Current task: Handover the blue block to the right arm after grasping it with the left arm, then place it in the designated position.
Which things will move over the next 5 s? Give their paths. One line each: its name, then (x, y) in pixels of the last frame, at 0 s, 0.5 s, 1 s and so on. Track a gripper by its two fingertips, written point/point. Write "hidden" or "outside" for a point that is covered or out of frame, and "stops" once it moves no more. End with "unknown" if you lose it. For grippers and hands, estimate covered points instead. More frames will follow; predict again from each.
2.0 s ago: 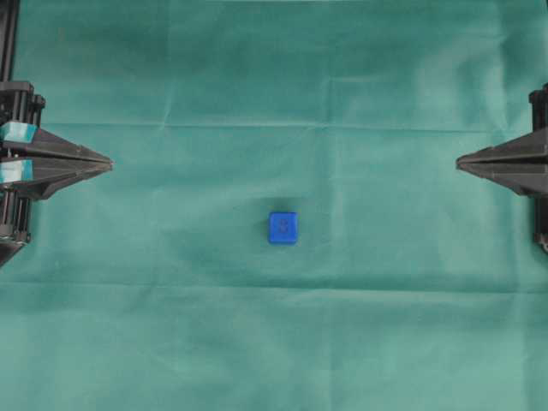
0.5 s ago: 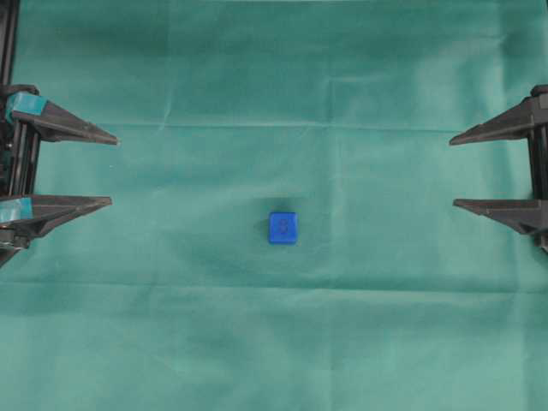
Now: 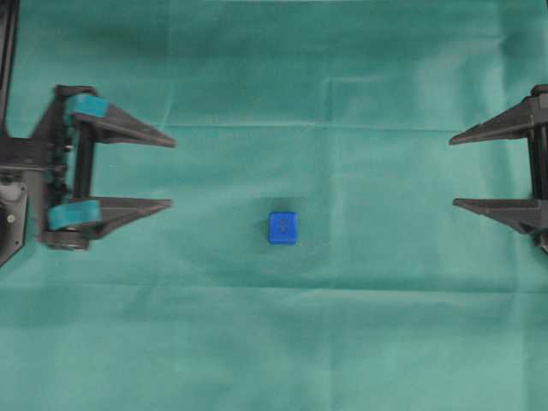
robot's left gripper: (178, 136)/(170, 214) (268, 139)/(265, 218) (295, 144)/(294, 221) (293, 163)/(292, 234) (291, 166)/(291, 236) (290, 166)/(291, 236) (291, 166)/(291, 236) (291, 167)/(291, 237) (293, 182)/(293, 246) (295, 192)/(296, 251) (297, 200)/(298, 256)

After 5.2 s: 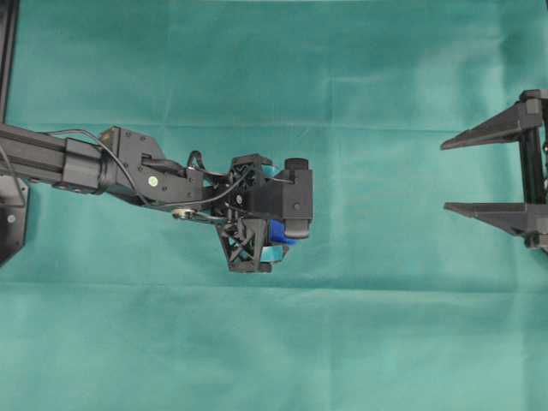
blue block: (283, 229) (283, 226) (283, 225) (276, 216) (273, 194) (267, 184) (263, 178) (263, 178) (263, 178) (263, 178) (246, 172)
robot's left gripper: (296, 203)/(298, 258) (295, 215)/(296, 249) (294, 219)/(295, 244) (290, 207)/(290, 234) (288, 182)/(289, 214) (281, 166)/(281, 201) (281, 166)/(281, 201) (281, 166)/(281, 201) (281, 166)/(281, 201) (280, 165)/(280, 200) (251, 154)/(250, 190)

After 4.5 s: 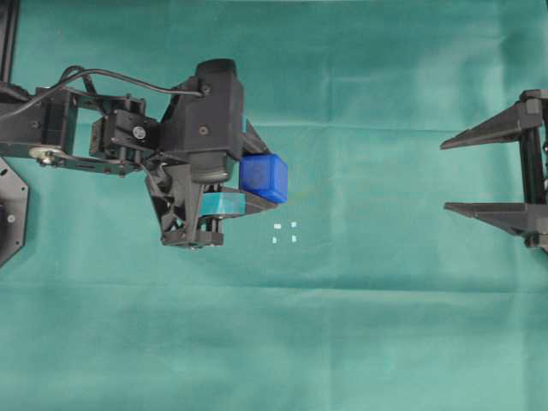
blue block: (264, 178) (247, 173) (230, 167) stops
robot's left gripper: (281, 165)/(281, 201) (253, 154)/(252, 191) (248, 153)/(247, 190) stops
robot's right gripper: (454, 214)/(446, 139) (454, 216)/(447, 138) (454, 215)/(447, 137) (453, 214)/(448, 134) (451, 201)/(456, 134) (450, 192)/(461, 139) (451, 194)/(462, 140) (451, 194)/(462, 141) (428, 203)/(434, 154) (350, 209)/(341, 168) (265, 204)/(241, 162)

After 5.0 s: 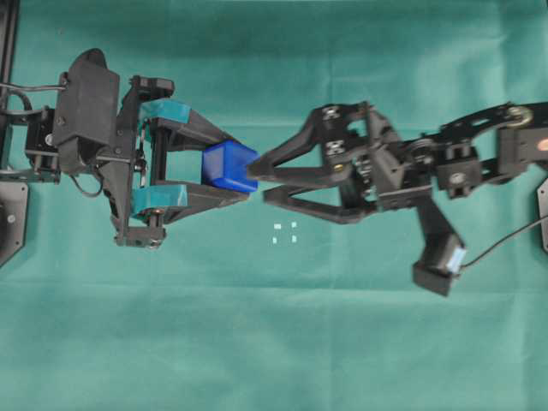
blue block: (230, 167) (230, 164) (230, 161) (230, 159) (230, 158) (238, 154) (265, 150) (275, 149) (282, 148) (291, 168) (291, 165)
robot's left gripper: (248, 153)/(247, 190) (248, 153)/(247, 190) (247, 152)/(246, 188) (247, 152)/(246, 188) (247, 137)/(245, 215) (228, 132)/(225, 210) (194, 133)/(190, 210) stops
robot's right gripper: (266, 204)/(242, 162) (230, 204)/(200, 163) (225, 188)/(204, 161) (226, 186)/(205, 158) (226, 183)/(205, 155) (241, 183)/(221, 155) (272, 182)/(255, 154) (273, 183)/(257, 156) (279, 181)/(263, 148) (279, 195)/(274, 142) (276, 191)/(275, 141)

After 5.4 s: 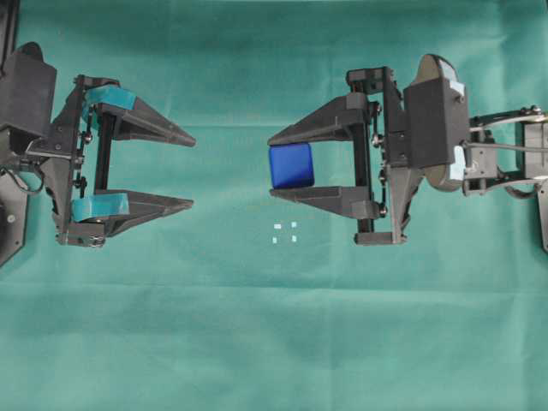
blue block: (291, 165) (291, 165) (292, 165) (293, 165) (295, 163) (319, 163) (323, 165) (306, 190) (290, 214) (283, 220) (277, 226)
robot's right gripper: (275, 191)/(275, 141) (276, 191)/(276, 141) (276, 191)/(276, 140) (276, 191)/(276, 140) (278, 188)/(280, 139) (299, 185)/(307, 142) (302, 187)/(311, 145) (284, 206)/(293, 167) (265, 237)/(272, 202) (260, 237)/(266, 205) (255, 245)/(261, 213)

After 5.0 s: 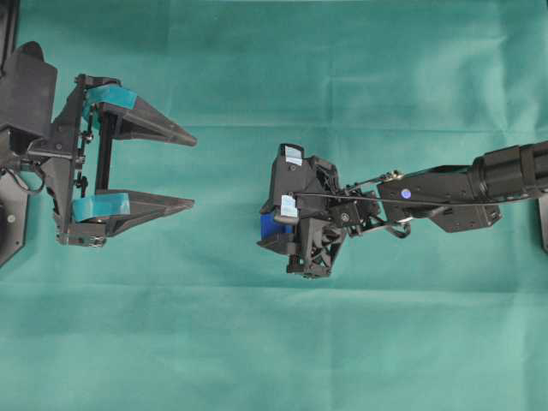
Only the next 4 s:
blue block: (277, 226) (277, 226) (277, 226) (298, 227) stops
robot's right gripper: (255, 245)/(261, 212) (255, 244)/(260, 212) (255, 244)/(261, 212) (253, 254)/(263, 203) (251, 252)/(261, 200) (258, 223)/(271, 163) (289, 188)/(303, 118) (301, 178)/(314, 105) (319, 176)/(332, 102)

